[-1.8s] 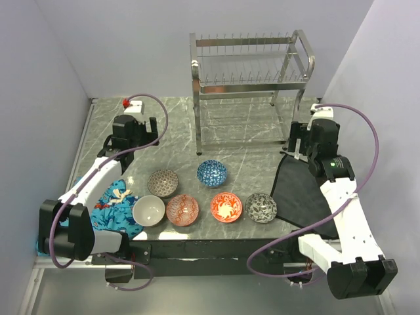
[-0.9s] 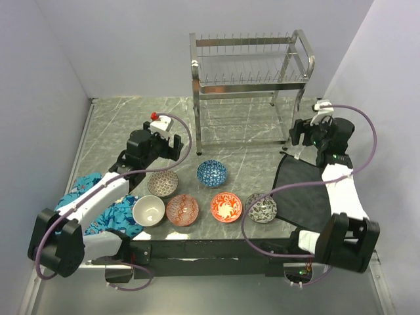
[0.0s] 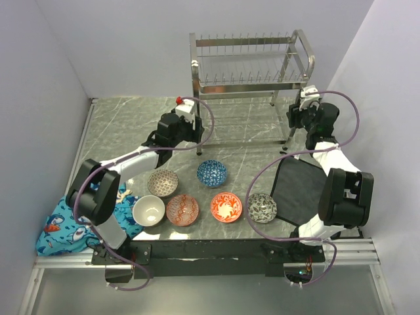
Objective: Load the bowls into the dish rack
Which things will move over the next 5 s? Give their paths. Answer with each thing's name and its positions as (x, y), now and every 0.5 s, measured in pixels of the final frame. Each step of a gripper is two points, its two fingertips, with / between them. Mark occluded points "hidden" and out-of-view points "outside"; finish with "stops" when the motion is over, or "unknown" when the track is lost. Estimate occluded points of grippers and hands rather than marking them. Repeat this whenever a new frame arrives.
metal two-tier dish rack: (249, 91) (245, 90) (233, 91) (221, 94) (218, 96) stops
robot's left gripper: (190, 124)/(204, 129) (198, 126)/(203, 127) (184, 129)/(189, 130) (168, 129)/(173, 129) (166, 132)/(181, 136) (163, 142)/(176, 146) (161, 146)/(173, 150) (160, 149)/(173, 153) (159, 149)/(172, 153) (156, 149)/(170, 153) (154, 151)/(168, 155)
robot's right gripper: (287, 112)/(298, 108) (290, 110)/(296, 109) (276, 111)/(281, 109) (262, 115)/(268, 113) (255, 136)/(271, 126) (257, 167)/(270, 158) (262, 186)/(274, 177) (267, 196)/(275, 188) (269, 199)/(275, 193) (266, 200)/(269, 195) (268, 199)/(268, 199)

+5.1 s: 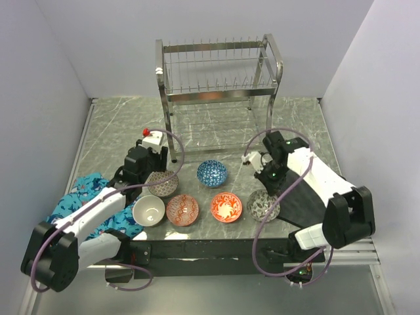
black floral bowl with pink outside: (263, 205) (246, 175) (247, 167) (242, 153) (238, 132) (239, 120) (242, 115) (246, 106) (247, 107) (245, 107) (244, 107)
robot's left gripper: (153, 151)/(167, 155) (145, 152)/(160, 156) (137, 154)/(153, 157) (130, 154)/(146, 157) (122, 152)/(140, 154) (122, 151)/(140, 154) (121, 151)/(140, 154) (123, 152)/(142, 155) (121, 152)/(141, 155) stops
robot's right gripper: (270, 194)/(270, 194) (255, 164)/(255, 164) (262, 158)/(262, 158) (253, 143)/(253, 143) (242, 126)/(242, 126) (241, 110)/(241, 110) (241, 110)/(241, 110) (245, 101)/(245, 101) (246, 102)/(246, 102) (243, 103)/(243, 103) (240, 104)/(240, 104)

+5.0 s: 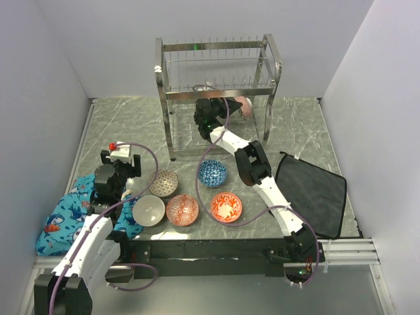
robot's left gripper: (118, 154)/(138, 156) (118, 154)/(138, 157) (119, 154)/(139, 157) (119, 154)/(139, 158) (118, 150)/(139, 154) (118, 141)/(140, 147) (102, 157)/(126, 154) (94, 162)/(118, 157) stops
robot's right gripper: (240, 104)/(240, 104) (231, 113)/(235, 107) (231, 118)/(238, 109) (220, 168)/(229, 156) (216, 186)/(231, 166) (227, 170)/(244, 162) (225, 174)/(238, 169) (220, 176)/(232, 171) (222, 175)/(229, 173) (220, 172)/(225, 170) (222, 171)/(222, 171)

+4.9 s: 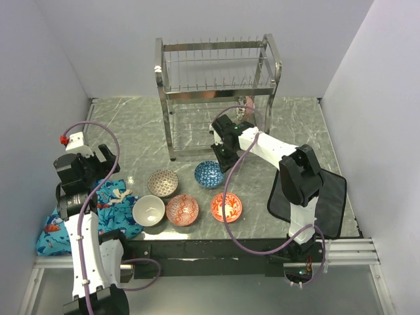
blue patterned bowl: (209, 175) (209, 177) (208, 176) (207, 175) (207, 177) (208, 178) (207, 178) (207, 179) (213, 170) (222, 167) (226, 153)
robot's left gripper: (92, 163)/(116, 157) (92, 162)/(116, 155) (94, 162)/(117, 155) (94, 162)/(117, 155) (95, 162)/(118, 155) (95, 162)/(118, 156) (94, 162)/(117, 156) (94, 162)/(117, 155) (94, 162)/(116, 155) (96, 161)/(118, 154) (100, 160)/(123, 154)
robot's right gripper: (222, 172)/(223, 172) (221, 170)/(221, 170) (220, 168)/(220, 168) (219, 168)/(219, 168) (219, 171)/(219, 171) (218, 173)/(221, 172) (219, 173)/(220, 173) (219, 175)/(219, 175) (224, 165)/(224, 165) (233, 157)/(233, 157) (238, 140)/(238, 140)

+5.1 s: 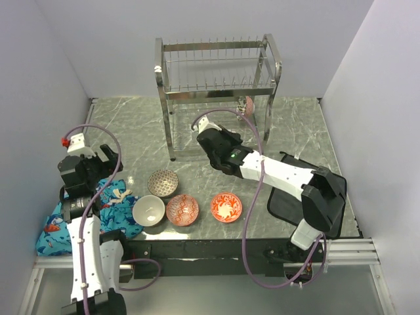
blue patterned bowl: (227, 148) (229, 132) (228, 109) (226, 104) (237, 106) stops
robot's left gripper: (96, 161)/(119, 154) (98, 163)/(119, 155) (102, 165)/(123, 159) (103, 165)/(124, 159) (103, 164)/(124, 158) (103, 164)/(124, 158) (103, 164)/(124, 158) (103, 164)/(124, 158) (103, 164)/(124, 159) (103, 165)/(124, 159) (106, 167)/(126, 160)
robot's right gripper: (238, 134)/(238, 134) (234, 122)/(234, 122) (231, 101)/(231, 101) (226, 96)/(226, 96) (236, 98)/(236, 98) (238, 99)/(238, 99) (235, 100)/(235, 100) (232, 107)/(233, 102) (230, 110)/(233, 99) (234, 138)/(239, 125) (220, 153)/(236, 135)

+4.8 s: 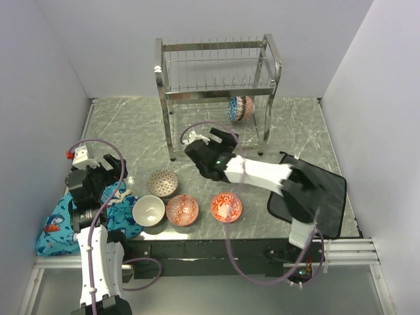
orange and white floral bowl: (226, 207) (226, 207) (226, 207) (226, 207) (228, 205) (230, 197) (226, 176) hidden (218, 121) (220, 106) (229, 106)
robot's right gripper: (228, 149)/(237, 134) (224, 189)/(235, 170) (236, 211)/(242, 201) (234, 206)/(240, 198) (238, 203)/(239, 202) (240, 188)/(240, 188) (236, 150)/(236, 150) (228, 125)/(228, 125) (223, 112)/(223, 112) (220, 97)/(220, 97) (229, 97)/(229, 97)

